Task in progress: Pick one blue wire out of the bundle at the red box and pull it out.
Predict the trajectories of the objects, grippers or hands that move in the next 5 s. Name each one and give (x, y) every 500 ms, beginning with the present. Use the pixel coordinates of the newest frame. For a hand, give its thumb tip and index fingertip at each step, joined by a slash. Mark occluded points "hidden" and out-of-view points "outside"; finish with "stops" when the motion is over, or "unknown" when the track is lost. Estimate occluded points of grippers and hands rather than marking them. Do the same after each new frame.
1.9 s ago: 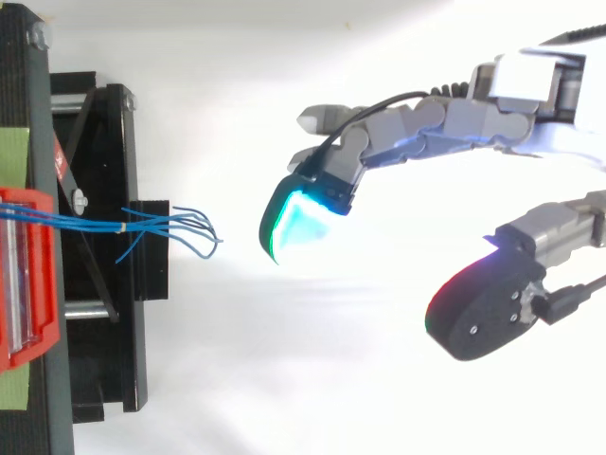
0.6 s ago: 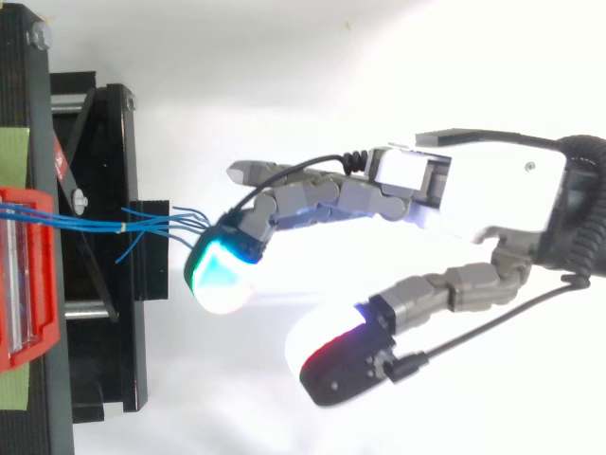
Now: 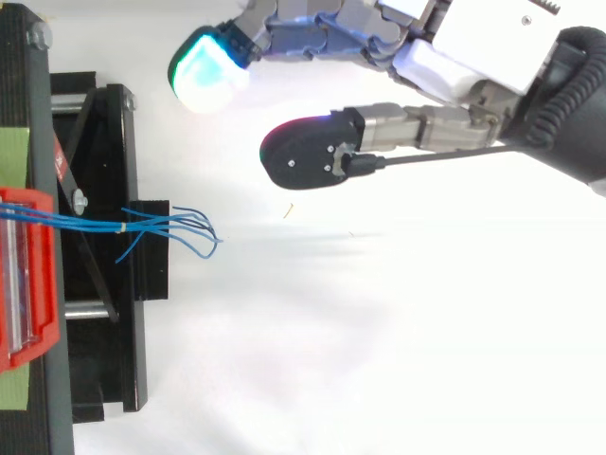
single blue wire: (118, 225) (118, 225) (118, 234) (118, 249) (117, 264) (117, 264) (116, 271) (116, 274) (119, 269) (119, 272) (120, 276)
bundle of blue wires: (114, 227) (114, 227) (114, 236) (114, 250) (114, 264) (114, 264) (113, 270) (114, 276) (116, 272) (116, 274) (116, 279)
five-fingered robot hand: (256, 149)/(192, 107) (191, 191)/(139, 146) (172, 284)/(129, 232) (170, 301)/(134, 249) (160, 315)/(130, 268) (146, 321)/(118, 282) (144, 331)/(122, 293) (124, 323)/(116, 300) (117, 317)/(111, 293) (111, 310)/(109, 297) (115, 312)/(118, 303)

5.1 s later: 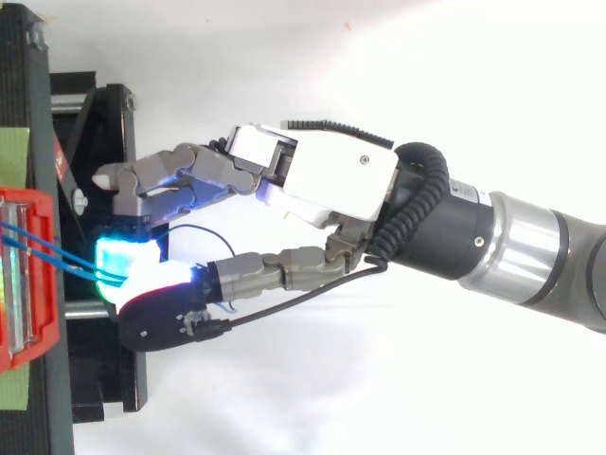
single blue wire: (120, 277) (131, 282) (140, 267) (147, 260) (148, 260) (149, 262) (151, 253) (149, 255) stops
bundle of blue wires: (116, 280) (126, 285) (135, 273) (141, 267) (143, 267) (144, 268) (145, 261) (142, 262) (136, 262) stops
five-fingered robot hand: (116, 313)/(120, 304) (132, 317)/(140, 313) (147, 311)/(156, 297) (146, 301)/(162, 291) (146, 301)/(163, 291) (147, 304)/(164, 292) (142, 295)/(165, 285) (144, 300)/(159, 285) (143, 302)/(148, 282) stops

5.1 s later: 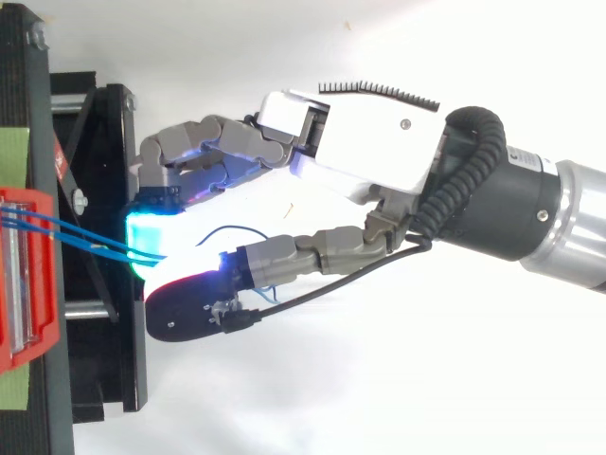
single blue wire: (144, 254) (143, 250) (150, 254) (151, 255) (153, 250) (154, 251) (155, 250) (154, 256) (151, 265) stops
bundle of blue wires: (136, 262) (134, 259) (139, 282) (140, 283) (141, 283) (141, 283) (142, 280) (142, 281) stops
five-fingered robot hand: (143, 302)/(151, 282) (141, 296)/(147, 279) (158, 331)/(155, 284) (152, 324)/(155, 285) (141, 304)/(157, 282) (133, 282)/(155, 282) (129, 273)/(155, 280) (130, 281)/(155, 283) (133, 295)/(154, 288) stops

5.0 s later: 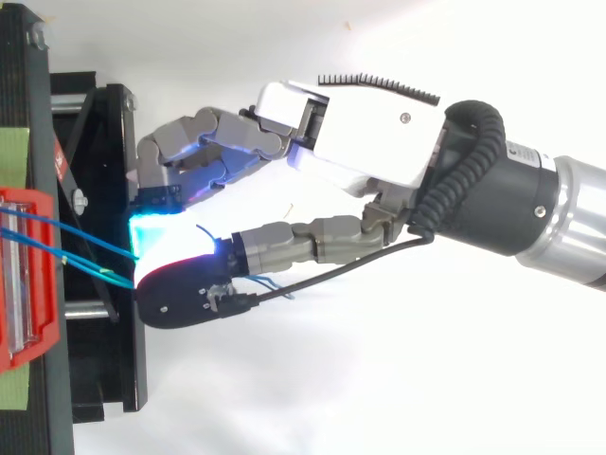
single blue wire: (151, 262) (156, 259) (161, 260) (161, 259) (161, 259) (161, 262) (156, 264) (152, 272) (150, 275) stops
five-fingered robot hand: (134, 292)/(157, 287) (141, 281)/(161, 288) (145, 275)/(161, 291) (145, 269)/(161, 291) (145, 264)/(161, 291) (153, 291)/(158, 293) (156, 314)/(147, 288) (153, 315)/(146, 295) (152, 315)/(145, 300) stops

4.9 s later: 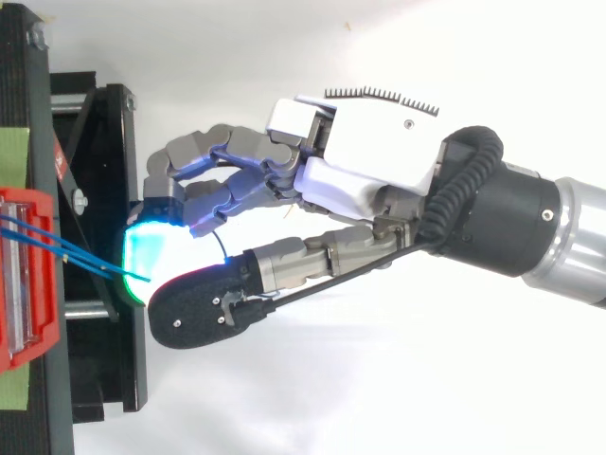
single blue wire: (148, 280) (147, 275) (147, 278) (147, 272) (145, 271) (143, 278) (141, 286) (139, 293) stops
bundle of blue wires: (138, 280) (138, 280) (138, 280) (138, 280) (132, 295) (130, 297) (128, 299) stops
five-fingered robot hand: (149, 318)/(146, 305) (146, 313)/(144, 300) (146, 316)/(143, 302) (144, 310)/(143, 298) (137, 282)/(145, 292) (138, 288)/(139, 296) (139, 294)/(134, 300) (139, 300)/(128, 304) (150, 324)/(132, 305) (157, 340)/(134, 306) (150, 328)/(134, 308)

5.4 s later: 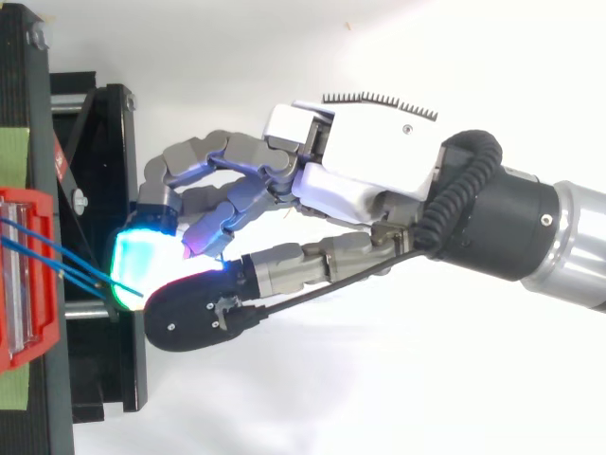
single blue wire: (138, 294) (141, 296) (136, 311) (134, 324) (134, 326) stops
bundle of blue wires: (127, 300) (127, 300) (125, 300) (124, 300) (122, 289) stops
five-fingered robot hand: (144, 318)/(134, 310) (139, 266)/(134, 310) (149, 343)/(130, 326) (149, 372)/(129, 342) (145, 366)/(129, 345) (135, 319)/(127, 346) (148, 353)/(132, 352) (157, 388)/(134, 352) (162, 400)/(133, 351) (161, 401)/(133, 351) (156, 392)/(133, 351)

